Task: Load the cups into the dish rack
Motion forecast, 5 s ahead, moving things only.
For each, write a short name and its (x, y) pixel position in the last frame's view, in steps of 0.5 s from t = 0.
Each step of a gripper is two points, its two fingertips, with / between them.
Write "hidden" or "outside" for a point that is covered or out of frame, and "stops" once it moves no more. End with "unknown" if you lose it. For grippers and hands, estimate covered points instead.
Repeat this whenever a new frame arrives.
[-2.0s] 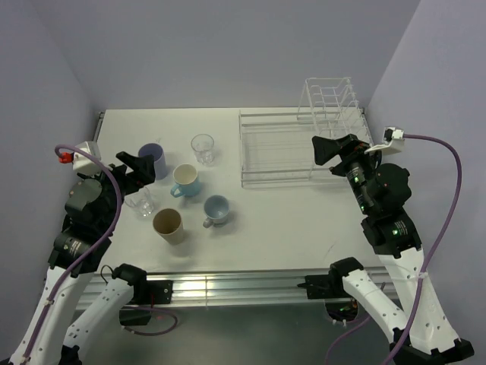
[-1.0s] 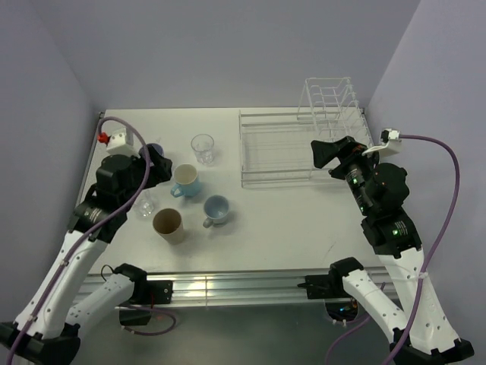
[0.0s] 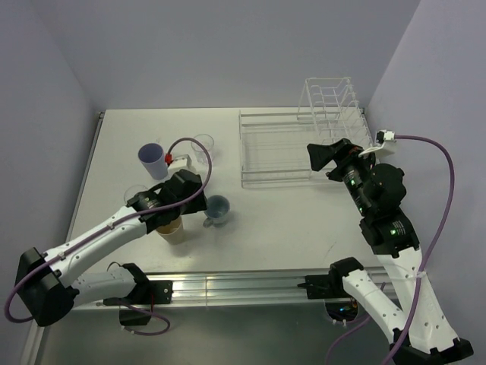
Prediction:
grey-blue footed mug: (216, 211) (216, 211) (216, 211) (225, 195) (243, 168) (247, 162) (248, 160) (248, 160) (248, 160) (248, 157) (251, 155)
robot's left gripper: (190, 202)/(205, 199) (195, 208)/(208, 206) (204, 208)/(205, 207) (213, 193)/(213, 193) (231, 160)/(231, 160) (239, 154)/(239, 154) (240, 152)/(240, 152) (241, 152)/(241, 152) (242, 153)/(242, 153) (245, 152)/(244, 152) (251, 156)/(250, 153)
robot's right gripper: (309, 144)/(332, 151) (309, 144)/(332, 151) (310, 144)/(332, 151) (305, 147)/(327, 152) (280, 155)/(294, 150) (270, 160)/(277, 150) (260, 172)/(262, 160) (260, 172)/(262, 162) (257, 170)/(259, 162) (255, 165)/(260, 160) (255, 161)/(265, 160)

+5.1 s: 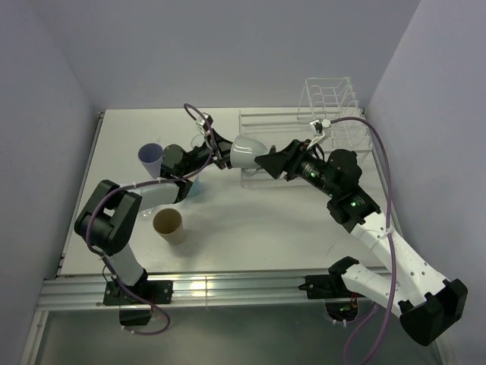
grey-blue footed mug: (251, 154) (259, 146) (264, 134) (259, 123) (257, 126) stops
robot's left gripper: (251, 153)/(250, 149) (240, 138)/(239, 133) (210, 120)/(214, 115) (193, 125)/(200, 120) (188, 134)/(196, 129) (187, 138)/(195, 133) (187, 140)/(195, 135) (188, 140)/(196, 135) (186, 140)/(194, 135) (182, 130)/(189, 126) (185, 147)/(192, 143)
robot's right gripper: (257, 157)/(268, 155) (263, 149)/(278, 151) (264, 117)/(284, 120) (256, 125)/(275, 126) (250, 119)/(269, 119) (251, 125)/(269, 125) (250, 127)/(268, 126) (249, 127)/(269, 126) (248, 122)/(270, 122) (262, 101)/(288, 104) (272, 115)/(299, 118)

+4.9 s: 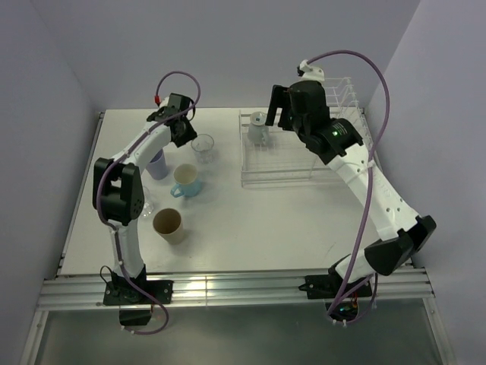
clear glass tumbler: (203, 149) (203, 149) (205, 145) (211, 122) (226, 136) (227, 137) (228, 139) (225, 136) (228, 137) (236, 140) (238, 139)
robot's left gripper: (185, 143)/(192, 139) (189, 151)/(195, 148) (194, 146)/(195, 146) (207, 133)/(207, 132) (224, 137)/(224, 137) (228, 138)/(227, 137) (227, 137)/(227, 137) (225, 135)/(225, 135) (228, 136)/(228, 136) (236, 141)/(236, 140) (237, 140)/(237, 139)
robot's right gripper: (270, 111)/(297, 115) (271, 116)/(298, 119) (268, 119)/(295, 122) (261, 129)/(285, 128) (246, 145)/(263, 136) (246, 144)/(259, 134) (256, 150)/(268, 137) (252, 152)/(260, 138) (246, 150)/(253, 137) (243, 147)/(250, 136) (244, 145)/(249, 136)

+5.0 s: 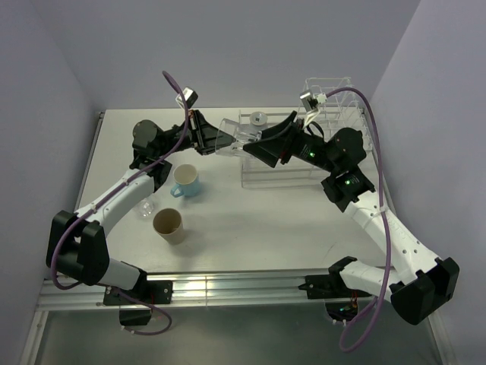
clear glass tumbler: (238, 139) (240, 139) (250, 131) (277, 103) (283, 116) (282, 122) (282, 124) (283, 126) stops
robot's left gripper: (237, 139)/(237, 139) (240, 138)/(239, 135) (217, 124)/(217, 120) (196, 127)/(199, 123) (193, 133)/(196, 129) (194, 136)/(197, 133) (194, 137)/(197, 133) (194, 137)/(197, 133) (194, 138)/(197, 134) (194, 138)/(197, 134) (181, 142)/(186, 137)
robot's right gripper: (244, 146)/(249, 136) (244, 145)/(251, 137) (254, 136)/(266, 132) (270, 98)/(292, 101) (274, 113)/(294, 115) (275, 119)/(295, 121) (275, 122)/(294, 124) (276, 125)/(295, 127) (275, 125)/(296, 127) (275, 125)/(298, 128) (282, 115)/(306, 120)

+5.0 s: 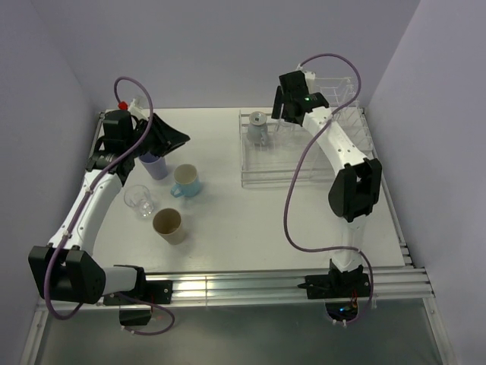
light blue mug with cream interior: (186, 181) (186, 181) (186, 181) (186, 181) (185, 182) (209, 138) (226, 128) (228, 128) (232, 132) stops
robot's left gripper: (183, 141)/(188, 137) (160, 157)/(165, 153) (168, 173)/(174, 170) (170, 180)/(176, 177) (175, 182)/(175, 182) (196, 141)/(197, 141) (215, 127)/(215, 126) (221, 127)/(221, 127) (226, 130)/(226, 130) stops
robot's right gripper: (281, 116)/(305, 121) (277, 120)/(303, 125) (279, 113)/(307, 118) (278, 117)/(306, 122) (278, 120)/(306, 125) (275, 129)/(302, 131) (257, 139)/(274, 130) (244, 138)/(253, 125) (238, 138)/(244, 125) (236, 140)/(242, 127) (233, 140)/(240, 129)

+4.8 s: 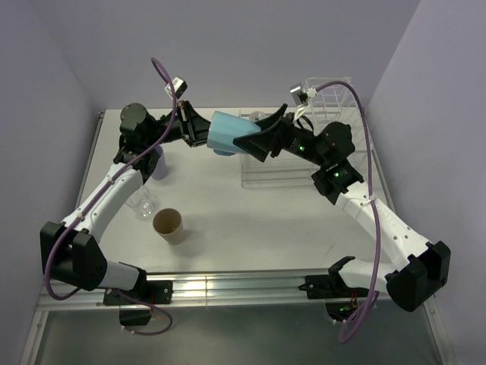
light blue mug with cream interior: (233, 134) (233, 135) (233, 135) (233, 137) (241, 138) (250, 140) (262, 134) (272, 127) (272, 133) (266, 142) (264, 149)
robot's left gripper: (228, 132)/(228, 132) (228, 133)/(228, 132) (228, 133)/(228, 133) (229, 134)/(229, 132) (230, 134)/(230, 131) (230, 133)/(229, 130) (212, 123)/(212, 119) (197, 120)/(199, 115) (179, 125)/(185, 122) (179, 130)/(184, 127) (178, 132)/(184, 129)
robot's right gripper: (234, 140)/(240, 128) (232, 140)/(240, 129) (232, 140)/(240, 130) (232, 142)/(241, 134) (239, 141)/(249, 135) (249, 139)/(260, 136) (259, 139)/(274, 139) (267, 119)/(288, 121) (264, 131)/(286, 130) (255, 142)/(276, 138) (253, 149)/(274, 145)

